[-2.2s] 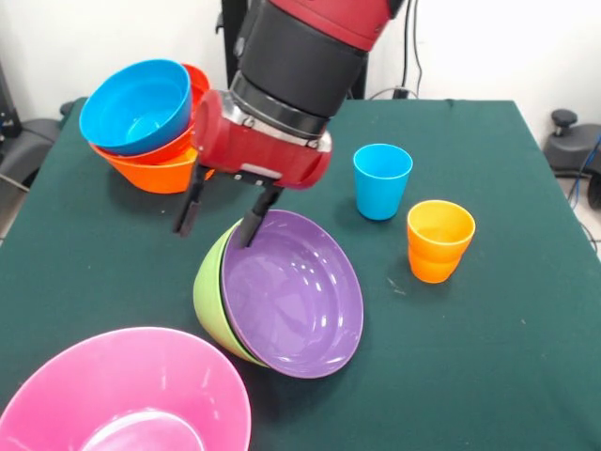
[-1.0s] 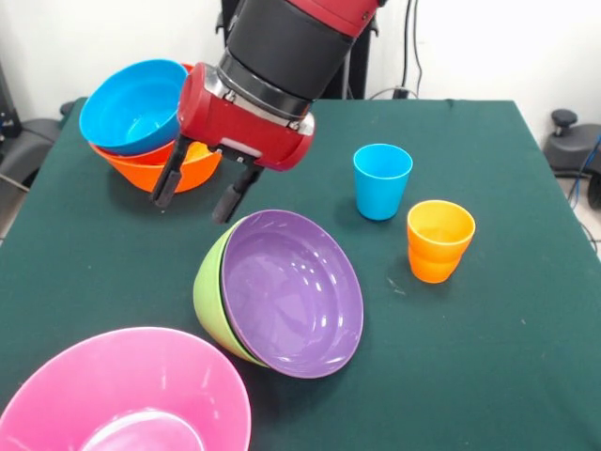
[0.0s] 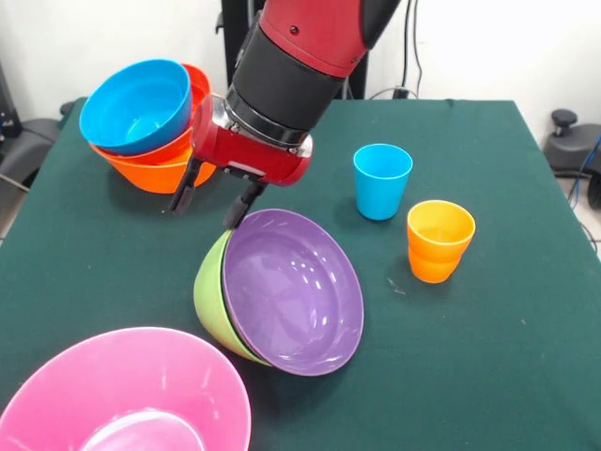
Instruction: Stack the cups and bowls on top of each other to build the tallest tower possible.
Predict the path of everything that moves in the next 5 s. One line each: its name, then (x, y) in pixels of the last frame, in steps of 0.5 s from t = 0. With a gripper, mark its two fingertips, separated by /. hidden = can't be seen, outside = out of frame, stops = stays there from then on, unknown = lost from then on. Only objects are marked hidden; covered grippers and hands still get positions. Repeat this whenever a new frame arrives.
purple bowl: (291, 292) (296, 296) (294, 295) (288, 292) (285, 293) (287, 292) (288, 293) (289, 293) (287, 289) (281, 280) (253, 273)
green bowl: (262, 292) (266, 296) (264, 295) (259, 291) (258, 292) (259, 291) (259, 292) (260, 293) (259, 290) (253, 289) (227, 284)
gripper: (226, 227)/(187, 216) (236, 230)/(196, 217) (249, 226)/(210, 213) (251, 208)/(209, 192) (249, 209)/(207, 193) (247, 218)/(206, 203) (249, 238)/(211, 225) (251, 253)/(215, 243) (242, 259)/(207, 248) (227, 263)/(200, 256) (197, 259)/(183, 255)

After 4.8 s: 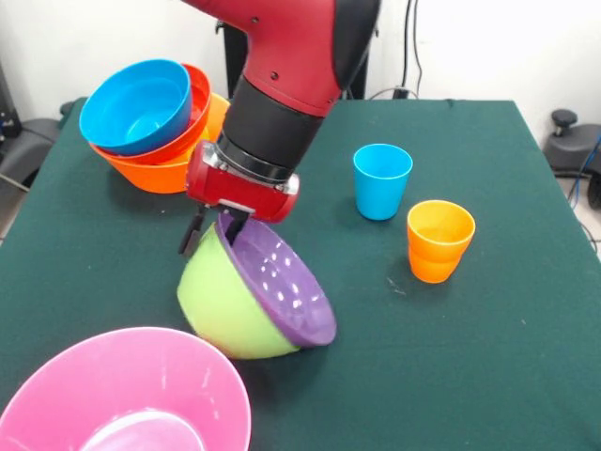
purple bowl: (266, 284) (233, 257) (243, 224) (262, 190) (244, 133) (241, 81) (221, 58) (172, 62) (129, 26) (123, 22) (113, 21)
green bowl: (241, 295) (207, 267) (219, 241) (241, 212) (230, 160) (229, 112) (211, 89) (164, 91) (122, 58) (118, 54) (107, 53)
gripper: (212, 263)/(197, 259) (181, 238)/(168, 233) (182, 206)/(168, 202) (199, 181)/(186, 181) (170, 131)/(158, 134) (160, 69)/(147, 74) (162, 67)/(149, 72) (114, 77)/(101, 83) (72, 47)/(60, 53) (65, 40)/(53, 47) (53, 39)/(41, 46)

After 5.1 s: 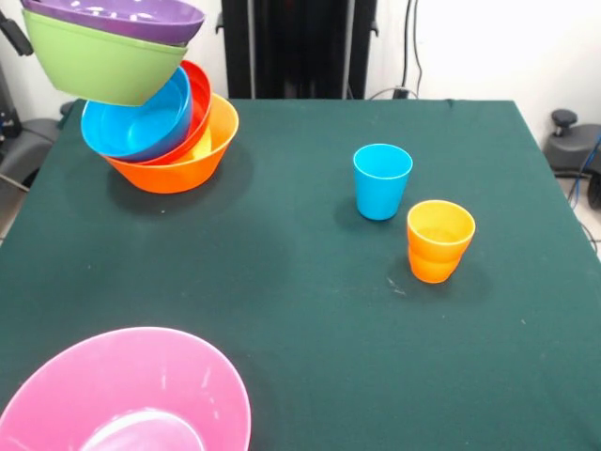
purple bowl: (111, 22) (107, 39) (129, 60) (149, 72) (155, 75) (154, 75) (144, 82) (128, 89) (122, 81) (126, 72) (147, 72)
green bowl: (104, 54) (101, 69) (124, 87) (144, 99) (149, 101) (149, 101) (138, 109) (121, 116) (116, 108) (119, 99) (142, 100)
gripper: (51, 39)/(39, 46) (51, 54)/(39, 60) (73, 76)/(62, 82) (101, 90)/(91, 96) (107, 93)/(97, 99) (106, 94)/(96, 99) (96, 100)/(86, 105) (79, 107)/(69, 112) (74, 98)/(64, 103) (75, 88)/(64, 93) (101, 93)/(92, 98)

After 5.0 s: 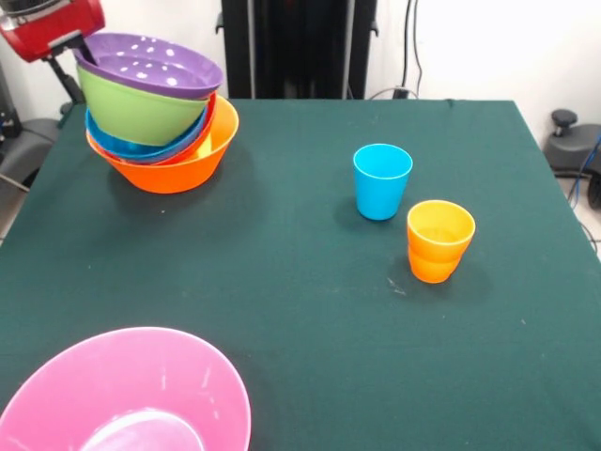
purple bowl: (147, 72) (179, 76) (196, 78) (189, 79) (186, 81) (170, 85) (163, 89) (158, 94) stops
green bowl: (142, 100) (174, 103) (188, 105) (182, 106) (179, 108) (167, 112) (164, 114) stops
blue bowl: (147, 114) (164, 114) (170, 114) (167, 116) (165, 117) (162, 118) stops
red bowl: (156, 116) (163, 118) (162, 117) (163, 119) (163, 119) (168, 118) stops
gripper: (101, 93)/(92, 98) (136, 99)/(127, 105) (152, 104)/(143, 109) (143, 105)/(134, 111) (141, 105)/(132, 111) (154, 114)/(124, 132) (158, 118)/(127, 137) (164, 105)/(131, 126) (165, 71)/(129, 94) (173, 78)/(130, 102) (212, 172)/(163, 198)

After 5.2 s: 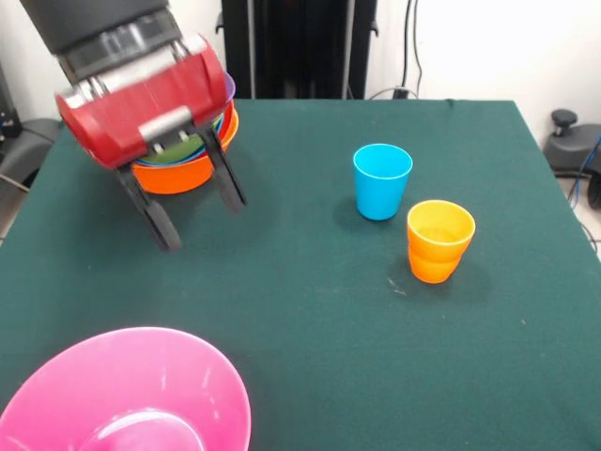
gripper: (235, 210)/(186, 238) (267, 281)/(217, 311) (244, 335)/(187, 365) (238, 358)/(179, 387) (219, 364)/(164, 389) (203, 360)/(152, 383) (222, 346)/(173, 370) (227, 340)/(177, 364) (247, 341)/(200, 366) (248, 349)/(203, 372) (228, 356)/(181, 377)

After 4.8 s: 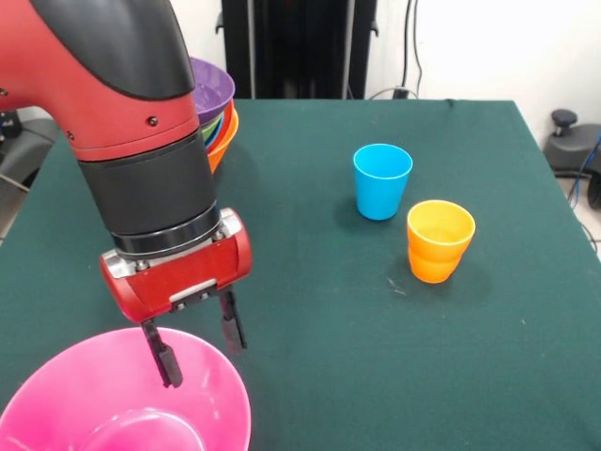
gripper: (237, 354)/(191, 376) (225, 352)/(180, 372) (265, 308)/(225, 329) (273, 304)/(233, 324) (257, 332)/(214, 350) (250, 338)/(209, 354) (240, 340)/(201, 355) (222, 348)/(183, 361) (230, 351)/(193, 364) (231, 351)/(194, 364) (218, 346)/(179, 358)

